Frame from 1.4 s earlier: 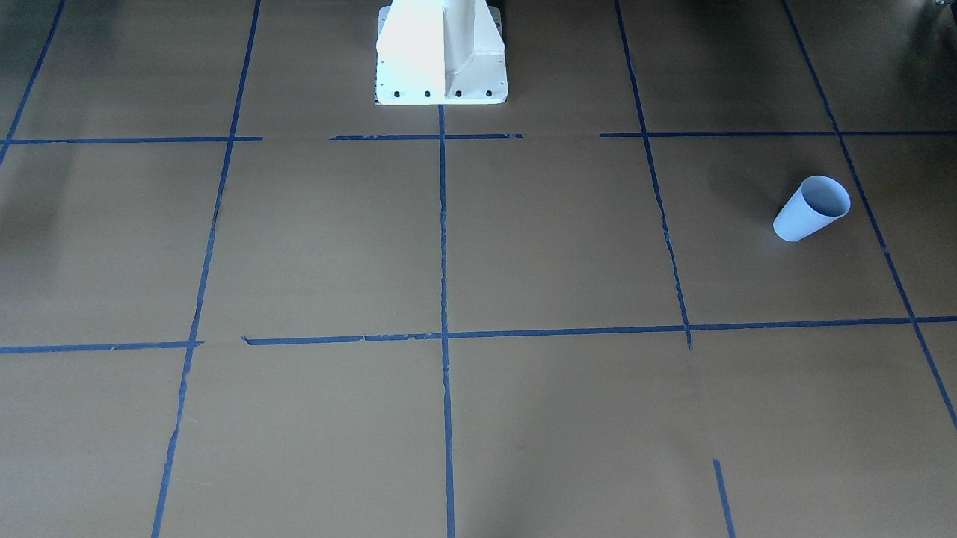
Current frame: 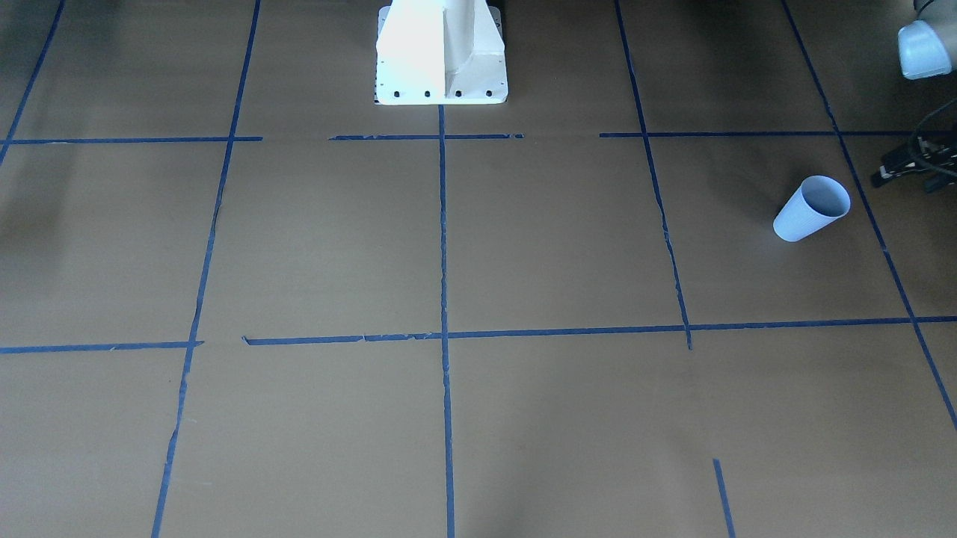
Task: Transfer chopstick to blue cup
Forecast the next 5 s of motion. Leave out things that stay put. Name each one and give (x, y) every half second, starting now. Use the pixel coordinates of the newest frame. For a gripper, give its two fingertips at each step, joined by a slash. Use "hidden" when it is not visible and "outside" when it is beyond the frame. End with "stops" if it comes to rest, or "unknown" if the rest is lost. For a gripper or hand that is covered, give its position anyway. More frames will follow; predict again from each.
light blue cup: (810, 209) (801, 211) (792, 212) (783, 214) (683, 213) (575, 213) (467, 212) (449, 212) stops
robot's left gripper: (919, 189)/(872, 184) (876, 196)/(830, 191) (850, 202)/(821, 200) (807, 211)/(804, 211) (658, 195)/(655, 196) (491, 202)/(488, 203) (470, 203)/(467, 204) (472, 199)/(456, 203) (488, 189)/(440, 198) (493, 189)/(444, 199) (498, 188)/(449, 198)

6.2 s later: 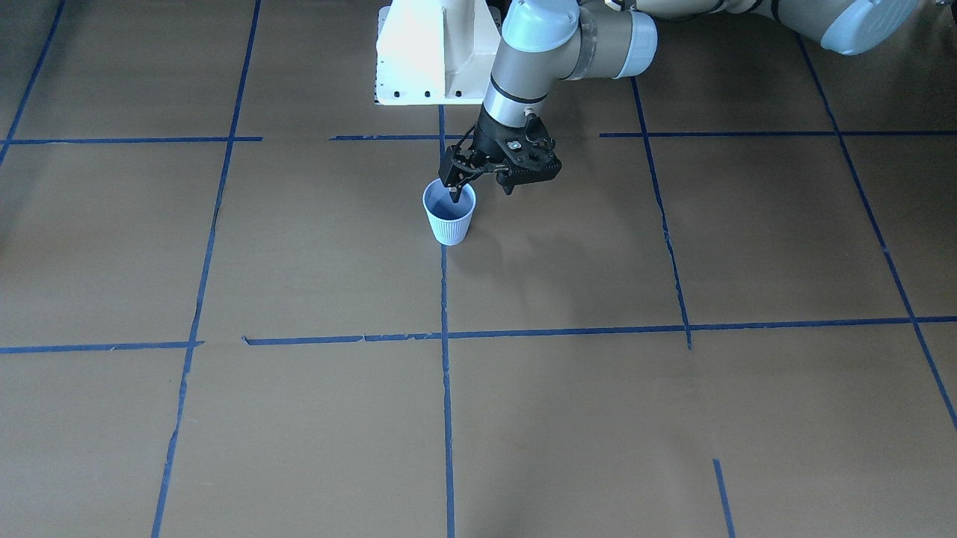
pink chopstick: hidden hidden hidden hidden (42, 199) (215, 145) (324, 138) (377, 162) (431, 185) (428, 200) (425, 203)
robot's left gripper: (503, 191)/(454, 198) (503, 181)/(454, 186) (505, 178)/(456, 182) (511, 164)/(461, 166) (530, 151)/(478, 148) (557, 164)/(505, 164) (594, 180)/(543, 182) (626, 186)/(575, 189) (628, 184)/(578, 187) (695, 191)/(641, 191) (869, 205)/(803, 200)
robot's right gripper: outside outside outside outside outside (199, 78)/(195, 76) (345, 79)/(340, 78) (400, 106)/(395, 105) (418, 138)/(412, 137) (420, 167)/(381, 163) (289, 211)/(235, 207)

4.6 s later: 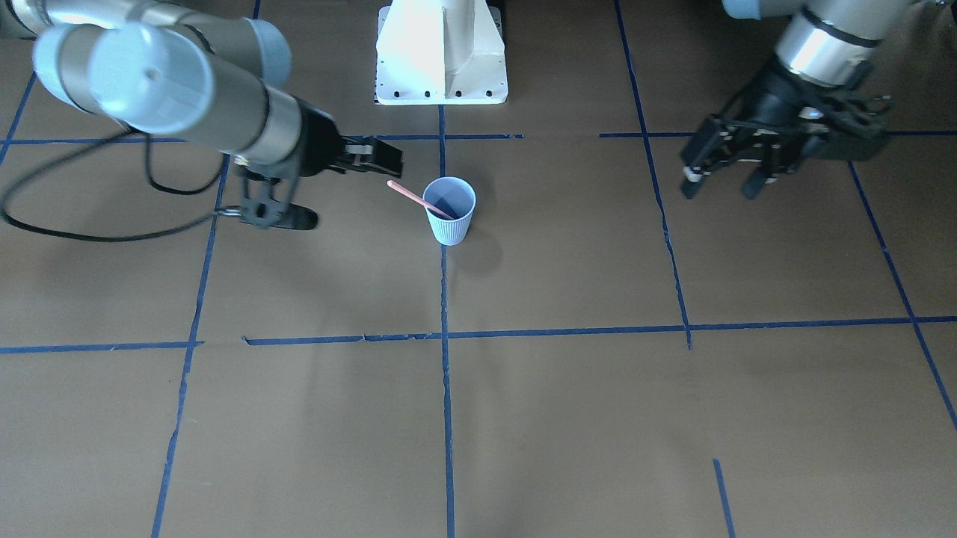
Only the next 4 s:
robot's left gripper: (739, 196)/(683, 195) (915, 206)/(844, 199) outside outside outside outside outside outside outside
robot's right gripper: (394, 175)/(348, 171) (241, 224)/(184, 222) (7, 240)/outside outside outside outside outside outside outside

